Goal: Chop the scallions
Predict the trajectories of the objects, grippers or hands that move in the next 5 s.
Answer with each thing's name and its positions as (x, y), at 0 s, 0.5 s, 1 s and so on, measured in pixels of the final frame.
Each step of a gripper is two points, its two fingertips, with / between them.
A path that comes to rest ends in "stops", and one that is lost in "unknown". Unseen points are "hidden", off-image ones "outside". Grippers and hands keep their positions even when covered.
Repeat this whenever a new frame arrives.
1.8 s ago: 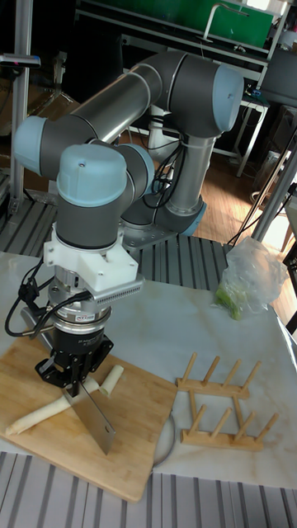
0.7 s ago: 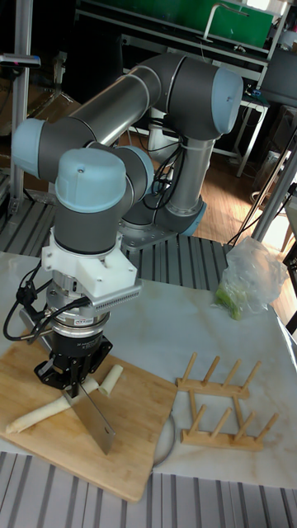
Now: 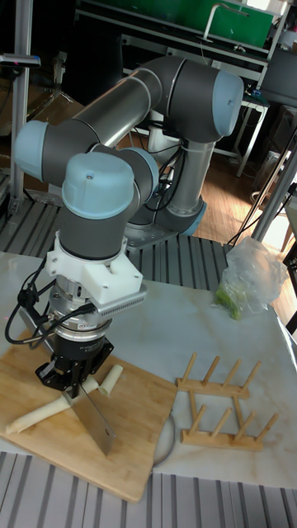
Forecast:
steel cleaver: (73, 395) (74, 396) (74, 397) (74, 398) (74, 398) (74, 398) (74, 398) (74, 398) (73, 399) (72, 401) (73, 402)
black two-finger gripper: (73, 399)/(76, 397) (73, 400)/(76, 398) (73, 401)/(77, 399) (73, 401)/(77, 399) (73, 401)/(77, 399) (73, 401)/(77, 399) (73, 401)/(77, 400) (74, 402)/(77, 400) (73, 402)/(77, 400) (72, 404)/(76, 402) (73, 405)/(76, 403)

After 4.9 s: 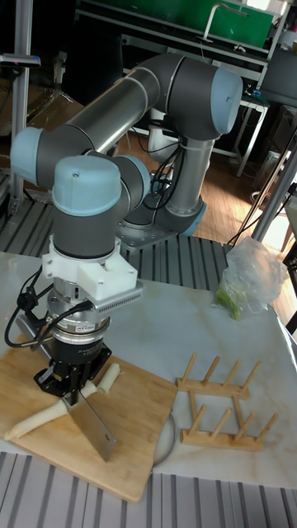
steel cleaver: (72, 401) (74, 405) (76, 408) (76, 409) (77, 410) (78, 411) (74, 408) (73, 407) (73, 405) (72, 402) (69, 401)
long white scallion stalk: (51, 413) (53, 416) (56, 420) (56, 421) (56, 422) (56, 422) (53, 419) (53, 418) (52, 418) (50, 416) (48, 414)
black two-finger gripper: (72, 405)/(76, 403) (74, 408)/(77, 406) (76, 411)/(79, 409) (76, 412)/(79, 411) (77, 414)/(81, 412) (78, 415)/(81, 413) (75, 411)/(78, 409) (74, 410)/(77, 408) (73, 409)/(76, 407) (72, 406)/(75, 404) (69, 404)/(72, 403)

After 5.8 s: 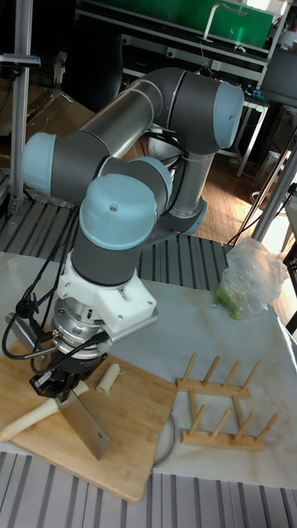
steel cleaver: (63, 399) (67, 394) (70, 392) (72, 390) (70, 392) (66, 394) (65, 394) (66, 392) (68, 391) (69, 393) (71, 395)
long white scallion stalk: (43, 412) (48, 409) (51, 407) (53, 406) (51, 406) (47, 407) (46, 407) (47, 406) (49, 405) (50, 406) (51, 407)
black two-finger gripper: (62, 402)/(65, 400) (67, 397)/(70, 395) (70, 395)/(73, 393) (72, 394)/(75, 392) (69, 395)/(72, 393) (66, 397)/(69, 395) (64, 397)/(67, 395) (66, 395)/(69, 394) (67, 394)/(70, 392) (69, 396)/(72, 394) (71, 398)/(74, 396)

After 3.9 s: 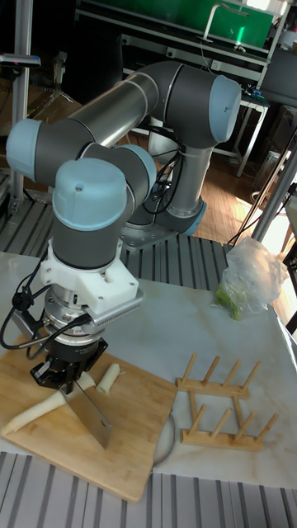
steel cleaver: (67, 391) (69, 392) (70, 394) (71, 396) (69, 394) (68, 395) (62, 393) (61, 392) (63, 392) stops
long white scallion stalk: (48, 405) (50, 406) (51, 406) (52, 407) (49, 407) (48, 406) (42, 404) (39, 401) (41, 400) stops
black two-finger gripper: (67, 394)/(70, 392) (69, 396)/(72, 394) (70, 398)/(74, 396) (71, 399)/(75, 397) (69, 398)/(73, 396) (68, 398)/(71, 396) (62, 396)/(65, 395) (59, 395)/(62, 394) (61, 395)/(65, 394) stops

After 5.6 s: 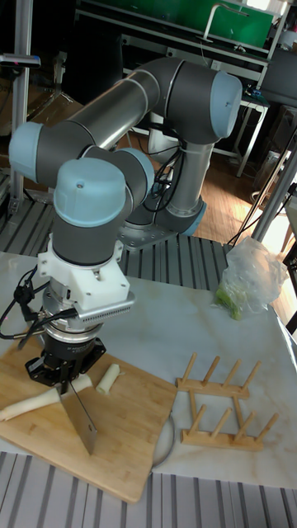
steel cleaver: (64, 391) (64, 391) (65, 391) (66, 395) (67, 398) (68, 400) (67, 399) (66, 398) (64, 397) (65, 397) (67, 396)
long white scallion stalk: (44, 399) (44, 400) (45, 400) (46, 402) (47, 403) (47, 405) (46, 404) (45, 403) (44, 402) (45, 401) (46, 400)
black two-finger gripper: (62, 394)/(66, 393) (63, 393)/(66, 392) (63, 393)/(67, 391) (65, 397)/(69, 396) (66, 400)/(70, 398) (67, 402)/(70, 400) (66, 401)/(69, 400) (64, 400)/(68, 399) stops

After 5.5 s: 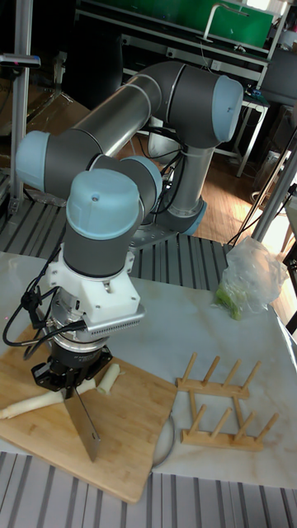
steel cleaver: (68, 396) (69, 398) (69, 400) (68, 401) (66, 400) (63, 399) (60, 398) (57, 397) (59, 400) (65, 404) (70, 409)
long white scallion stalk: (47, 399) (48, 401) (48, 403) (48, 403) (45, 402) (43, 401) (40, 400) (37, 399) (40, 401) (45, 405) (51, 408)
black two-finger gripper: (66, 399)/(70, 397) (67, 400)/(71, 399) (67, 402)/(71, 400) (67, 402)/(70, 401) (64, 402)/(68, 401) (61, 401)/(65, 400) (58, 400)/(62, 399) (55, 399)/(59, 398) (58, 402)/(62, 400) (64, 406)/(67, 405) (69, 411)/(73, 409)

